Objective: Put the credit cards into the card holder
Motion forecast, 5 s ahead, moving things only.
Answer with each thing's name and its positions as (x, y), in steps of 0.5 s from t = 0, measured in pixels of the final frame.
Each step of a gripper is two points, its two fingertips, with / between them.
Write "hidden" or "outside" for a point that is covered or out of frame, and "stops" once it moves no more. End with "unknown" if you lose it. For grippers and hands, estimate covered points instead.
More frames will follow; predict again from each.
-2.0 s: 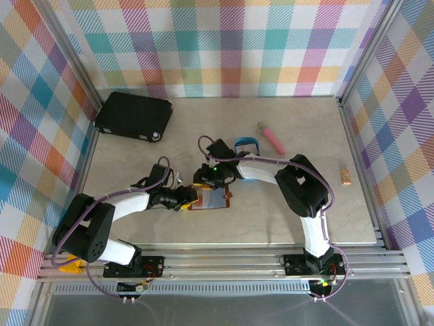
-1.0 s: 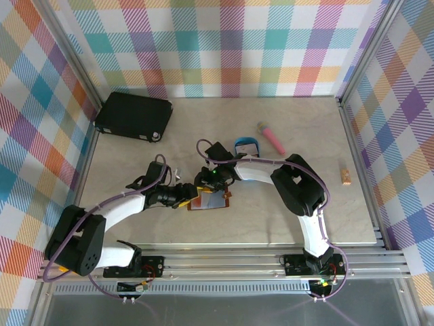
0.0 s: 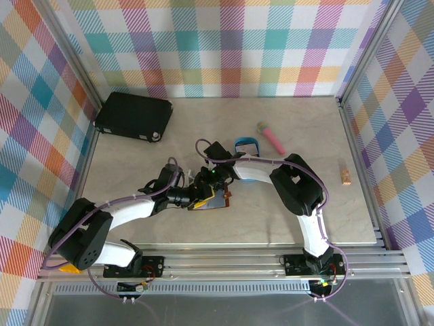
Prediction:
robot's left gripper: (206, 200)/(214, 195) (210, 202)/(220, 198) (208, 203)/(219, 200) (209, 199)/(220, 197) (209, 199)/(220, 197) (209, 199)/(220, 197) (208, 202)/(218, 201) (204, 207)/(214, 205) (203, 197)/(212, 195) (207, 198)/(216, 195) (208, 200)/(216, 198)
robot's right gripper: (196, 188)/(202, 190) (197, 188)/(203, 190) (197, 188)/(203, 190) (198, 188)/(204, 190) (200, 188)/(207, 190) (202, 186)/(209, 188) (203, 184)/(210, 187) (203, 182)/(210, 185) stops

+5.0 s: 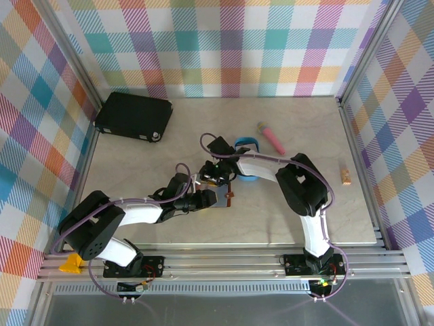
robot's left gripper: (208, 200)/(216, 198) (208, 200)/(216, 198) (208, 200)/(215, 199) (202, 197)/(215, 194) (193, 194)/(206, 190) (181, 192)/(196, 187) (176, 164)/(196, 165) (187, 175)/(204, 176) (188, 178)/(205, 178) stops
robot's right gripper: (202, 179)/(209, 182) (212, 172)/(221, 175) (210, 184)/(219, 186) (204, 187)/(212, 189) (192, 188)/(200, 190) (219, 154)/(228, 154) (248, 157)/(256, 146) (250, 168)/(250, 154) (251, 170)/(249, 157) (250, 172)/(247, 158) (249, 168)/(247, 159)

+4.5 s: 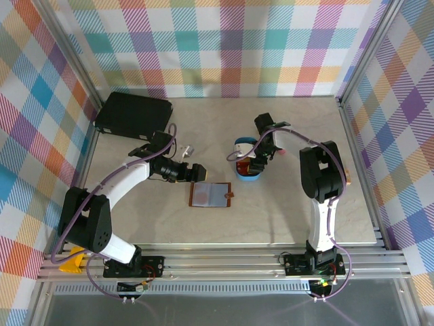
red credit card: (248, 168) (248, 168) (248, 168) (248, 168) (246, 152) (242, 139) (227, 137) (223, 137) (226, 139) (223, 166) (217, 197)
robot's left gripper: (189, 178)/(205, 178) (189, 178)/(205, 178) (189, 178)/(205, 178) (189, 178)/(205, 178) (191, 172)/(206, 173) (193, 163)/(206, 160) (215, 145)/(219, 139) (218, 138)/(218, 138) (224, 141)/(224, 141) (198, 157)/(205, 146) (186, 197)/(199, 189)
robot's right gripper: (250, 172)/(247, 158) (249, 168)/(247, 159) (248, 161)/(247, 160) (250, 164)/(249, 164) (251, 159)/(252, 159) (249, 137)/(249, 137) (236, 136)/(236, 136) (232, 132)/(233, 138) (232, 141)/(233, 144) (231, 161)/(231, 161) (219, 201)/(220, 201)

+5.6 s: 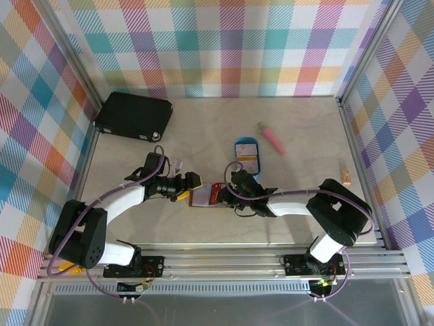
robot's left gripper: (189, 192)/(201, 185) (189, 192)/(202, 185) (191, 194)/(203, 186) (192, 196)/(204, 188) (192, 197)/(204, 189) (192, 197)/(205, 189) (193, 197)/(206, 190) stops

